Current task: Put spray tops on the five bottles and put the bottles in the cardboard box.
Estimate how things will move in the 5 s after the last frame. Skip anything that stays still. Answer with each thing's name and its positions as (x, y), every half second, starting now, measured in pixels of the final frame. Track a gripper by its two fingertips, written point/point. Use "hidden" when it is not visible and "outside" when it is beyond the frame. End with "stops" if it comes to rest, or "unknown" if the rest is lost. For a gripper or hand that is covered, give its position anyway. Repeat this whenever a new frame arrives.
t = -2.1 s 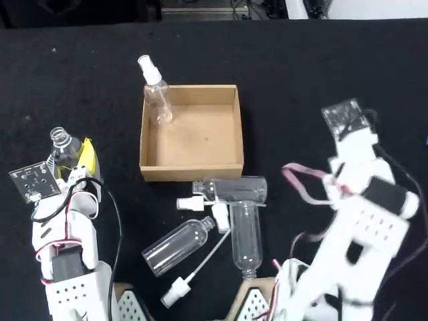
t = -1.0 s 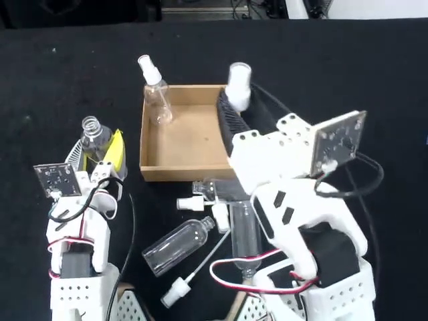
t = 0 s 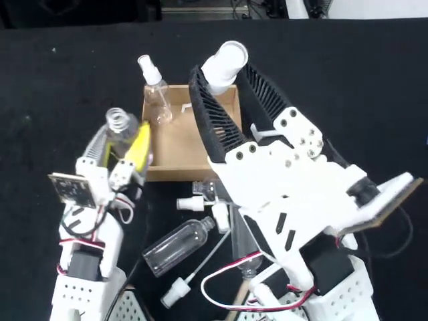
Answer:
clear plastic bottle: (124, 137) (134, 140) (143, 142) (144, 142) (144, 142) (144, 142) (144, 142) (145, 142) (142, 140) (137, 133) (137, 124)
white spray top: (219, 72) (194, 70) (170, 68) (146, 68) (146, 66) (138, 66) (136, 96) (136, 111) (131, 116) (126, 109) (126, 101)
left gripper: (107, 124)/(146, 122) (117, 125)/(156, 124) (127, 126)/(167, 127) (129, 126)/(169, 128) (129, 126)/(169, 128) (129, 126)/(169, 128) (129, 126)/(169, 128) (129, 126)/(169, 128) (125, 124)/(165, 125) (121, 117)/(160, 115) (120, 109)/(158, 106)
right gripper: (196, 66)/(241, 63) (172, 66)/(214, 60) (149, 66)/(186, 56) (126, 66)/(158, 54) (125, 66)/(158, 53) (118, 65)/(150, 51) (115, 98)/(145, 83) (207, 100)/(241, 89) (263, 118)/(288, 113) (271, 133)/(285, 131) (264, 137)/(276, 136)

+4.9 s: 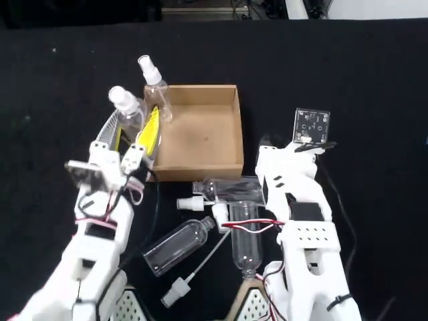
clear plastic bottle: (135, 124) (142, 123) (150, 122) (153, 127) (153, 125) (155, 125) (155, 125) (159, 128) stops
white spray top: (124, 102) (134, 100) (143, 98) (147, 103) (148, 101) (149, 101) (150, 101) (154, 108) stops
left gripper: (118, 109)/(156, 106) (127, 107)/(162, 105) (135, 106)/(168, 105) (140, 110)/(171, 110) (141, 108)/(171, 107) (143, 107)/(175, 108) (143, 107)/(175, 108) (145, 106)/(182, 110) (145, 103)/(184, 107) (142, 98)/(182, 103) (136, 117)/(179, 121)

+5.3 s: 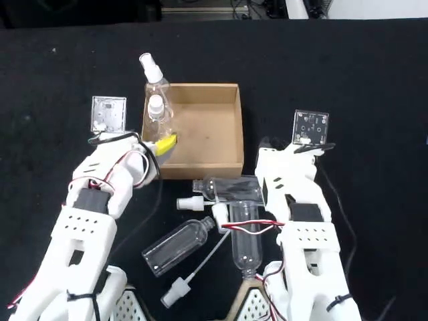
clear plastic bottle: (160, 130) (160, 130) (160, 130) (160, 130) (160, 129) (158, 127) (158, 125) (158, 123) stops
white spray top: (156, 108) (156, 108) (156, 108) (156, 108) (156, 108) (155, 105) (155, 103) (155, 102) stops
left gripper: (132, 132)/(177, 135) (109, 143)/(140, 144) (84, 151)/(100, 149) (68, 156)/(76, 152) stops
right gripper: (263, 138)/(275, 137) (235, 144)/(246, 141) (202, 150)/(213, 146) (175, 153)/(185, 148) (161, 150)/(170, 145) (158, 146)/(168, 141) (158, 144)/(168, 139) (159, 142)/(168, 138) (159, 142)/(168, 137) stops

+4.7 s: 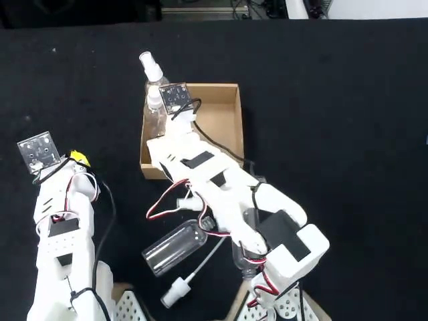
white spray top: (155, 99) (155, 99) (160, 93) (161, 92) (161, 94) stops
right gripper: (158, 139)/(167, 135) (158, 138)/(167, 134) (158, 134)/(167, 131) (158, 133)/(167, 130) (164, 138)/(173, 134) (173, 125)/(183, 122) (183, 115)/(193, 112) (183, 107)/(192, 105) (182, 116)/(191, 114) (177, 118)/(186, 116) (175, 120)/(183, 117)

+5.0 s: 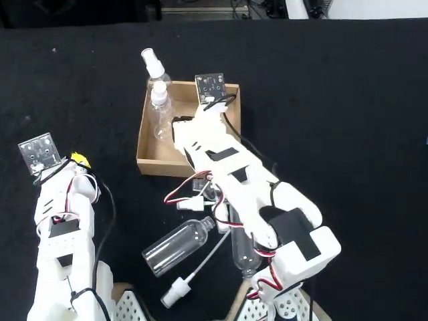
cardboard box: (190, 129) (190, 129) (190, 129) (190, 129) (190, 129) (191, 130) (191, 130) (192, 130) (194, 131) (196, 131) (198, 132)
left gripper: (68, 156)/(75, 153) (68, 156)/(75, 153) (68, 156)/(75, 153) (68, 156)/(75, 153) (68, 156)/(75, 153) (68, 156)/(75, 153) (68, 156)/(75, 153) (68, 156)/(75, 153) (69, 160)/(76, 157) (71, 169)/(79, 166) (73, 177)/(82, 175)
right gripper: (175, 120)/(183, 117) (172, 120)/(181, 118) (208, 123)/(217, 121) (228, 134)/(237, 132) (233, 144)/(242, 141) (233, 147)/(243, 144) (233, 147)/(243, 144) (234, 147)/(244, 143) (239, 146)/(249, 142) (246, 145)/(257, 141) (254, 145)/(265, 141)

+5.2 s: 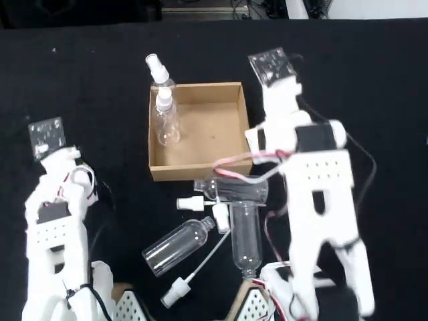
clear plastic bottle: (177, 246) (177, 246) (177, 246) (180, 245) (171, 236) (137, 227) (65, 218) (41, 229) (45, 234) stops
left gripper: (74, 181)/(84, 179) (117, 206)/(142, 223) (150, 231)/(169, 267) (157, 234)/(175, 267) (154, 229)/(169, 257) (113, 224)/(130, 250) (43, 220)/(66, 244) (25, 230)/(52, 247) (31, 232)/(61, 251) (32, 231)/(64, 250) (33, 227)/(65, 248)
right gripper: (257, 144)/(268, 140) (312, 167)/(324, 165) (348, 183)/(360, 183) (348, 185)/(360, 185) (348, 186)/(360, 186) (346, 186)/(358, 186) (335, 187)/(347, 185) (309, 187)/(320, 182) (303, 188)/(314, 183) stops

